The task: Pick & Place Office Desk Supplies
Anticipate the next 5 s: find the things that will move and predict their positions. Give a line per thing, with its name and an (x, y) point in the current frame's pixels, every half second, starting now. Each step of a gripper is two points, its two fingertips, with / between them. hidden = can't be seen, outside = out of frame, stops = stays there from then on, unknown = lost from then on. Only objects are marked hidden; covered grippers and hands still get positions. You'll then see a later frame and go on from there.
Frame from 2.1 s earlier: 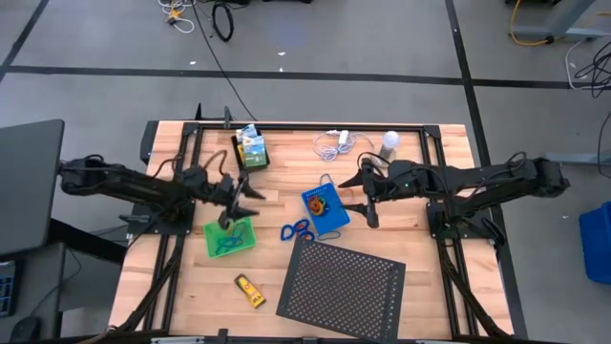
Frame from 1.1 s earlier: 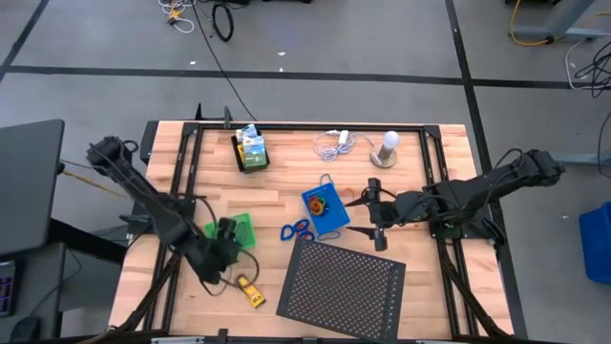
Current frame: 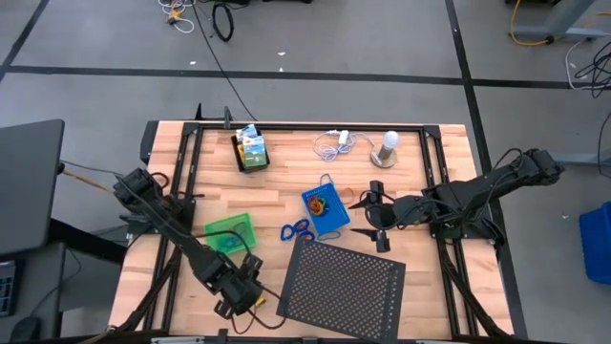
yellow glue bottle: (250, 290) (250, 290) (251, 290) (253, 284) (257, 275) (270, 255) (285, 242) (281, 207) (265, 161) (253, 145) (247, 148)
robot's left gripper: (256, 283)/(247, 298) (254, 284)/(246, 299) (251, 290)/(250, 292) (252, 285)/(252, 287) (256, 276)/(256, 279) (272, 257)/(271, 259) (288, 240)/(287, 242) (288, 209)/(288, 211) (272, 154)/(273, 155) (262, 143)/(263, 144) (252, 148)/(254, 149)
robot's right gripper: (350, 229)/(349, 209) (351, 229)/(349, 209) (351, 229)/(349, 209) (351, 230)/(349, 210) (351, 230)/(349, 210) (352, 239)/(346, 217) (415, 213)/(407, 188) (409, 219)/(402, 197) (394, 222)/(389, 201) stops

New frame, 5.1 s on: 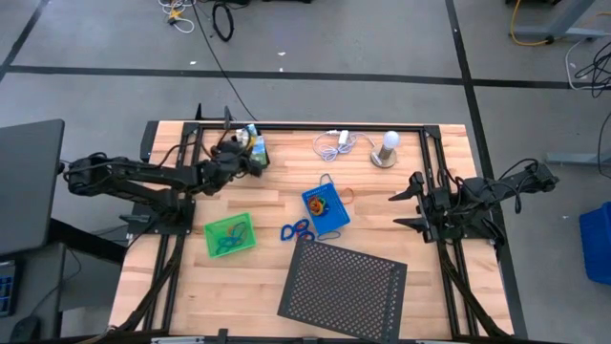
robot's left gripper: (250, 147)/(252, 148) (246, 150)/(248, 150) (243, 150)/(245, 150) (242, 149)/(244, 149) (243, 155)/(245, 155) (245, 156)/(250, 156) (248, 153)/(259, 154) (246, 152)/(257, 152) (245, 141)/(257, 143) (260, 143)/(271, 148) (284, 161)/(291, 171)
robot's right gripper: (393, 221)/(388, 200) (392, 222)/(387, 201) (392, 222)/(387, 201) (392, 222)/(387, 201) (392, 221)/(388, 201) (393, 222)/(388, 201) (393, 222)/(388, 201) (393, 222)/(388, 201) (393, 222)/(388, 201) (389, 216)/(386, 197) (368, 210)/(370, 192)

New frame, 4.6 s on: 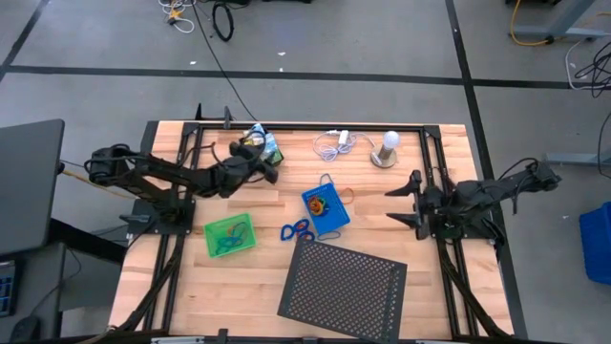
thick blue hair tie: (287, 232) (287, 232) (287, 232) (287, 232) (287, 232) (286, 230) (297, 214) (308, 200) (316, 200) (320, 204) (321, 204)
robot's left gripper: (266, 144)/(276, 151) (286, 171)/(291, 182) (282, 203)/(285, 214) (283, 220)/(286, 231) (285, 219)/(287, 229) (284, 220)/(285, 221) (289, 201)/(290, 202) (315, 188)/(315, 189) (319, 189)/(319, 192) (321, 189)/(320, 196) (312, 198)/(312, 198)
robot's right gripper: (385, 214)/(384, 195) (366, 210)/(369, 192) (368, 199)/(371, 181) stops

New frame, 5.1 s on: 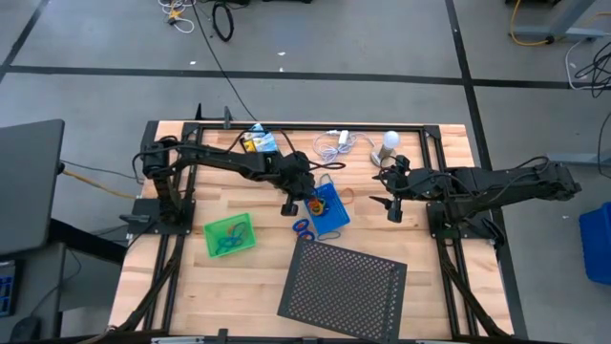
blue plastic basket: (326, 208) (317, 205) (313, 204) (309, 203) (300, 198) (289, 191) stops
thick blue hair tie: (321, 204) (312, 201) (308, 200) (305, 199) (296, 194) (286, 187) stops
thick blue hair tie: (301, 226) (297, 225) (296, 225) (294, 225) (292, 226) stops
robot's left gripper: (311, 198)/(311, 199) (297, 195)/(297, 195) (293, 188)/(293, 188) (297, 199)/(297, 200) (275, 197)/(275, 197) (272, 185)/(272, 185) (305, 167)/(305, 170) (328, 167)/(328, 178) (330, 169)/(331, 179) (328, 174)/(327, 185) (326, 181)/(326, 182)

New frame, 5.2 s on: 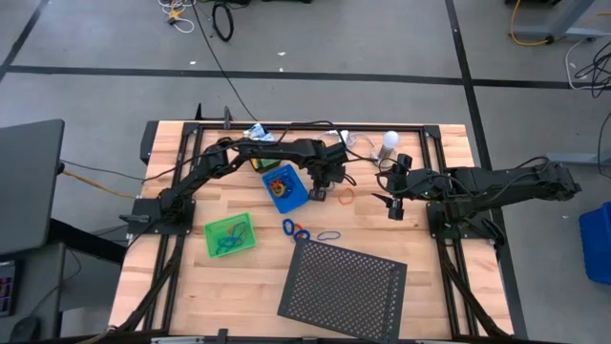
robot's left gripper: (326, 180)/(326, 181) (333, 177)/(331, 185) (334, 176)/(331, 185) (330, 179)/(330, 180) (333, 168)/(333, 168) (331, 182)/(329, 189) (336, 176)/(332, 185) (333, 181)/(331, 184) (334, 174)/(334, 174) (335, 177)/(335, 178) (337, 178)/(334, 185)

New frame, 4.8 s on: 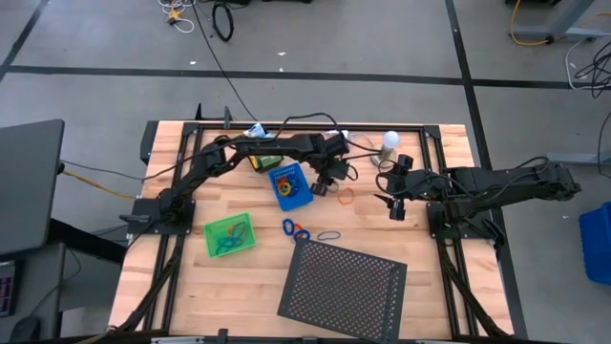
light blue rubber band: (331, 184) (331, 184) (331, 184) (338, 167) (344, 150) (350, 118) (322, 112) (269, 158) (243, 211) (231, 238) (229, 241)
robot's left gripper: (338, 177)/(335, 183) (336, 176)/(334, 183) (335, 181)/(334, 181) (337, 169)/(337, 169) (341, 154)/(341, 154) (353, 107)/(353, 107) (328, 91)/(328, 91) (268, 143)/(268, 143) (245, 207)/(245, 207) (234, 229)/(234, 229) (232, 231)/(232, 232)
robot's right gripper: (374, 194)/(377, 176) (374, 194)/(377, 176) (374, 194)/(377, 176) (374, 194)/(377, 176) (374, 194)/(377, 176) (371, 193)/(374, 175) (371, 195)/(374, 176) (370, 196)/(372, 177) (364, 196)/(367, 177) (352, 195)/(353, 178) (349, 201)/(348, 186)

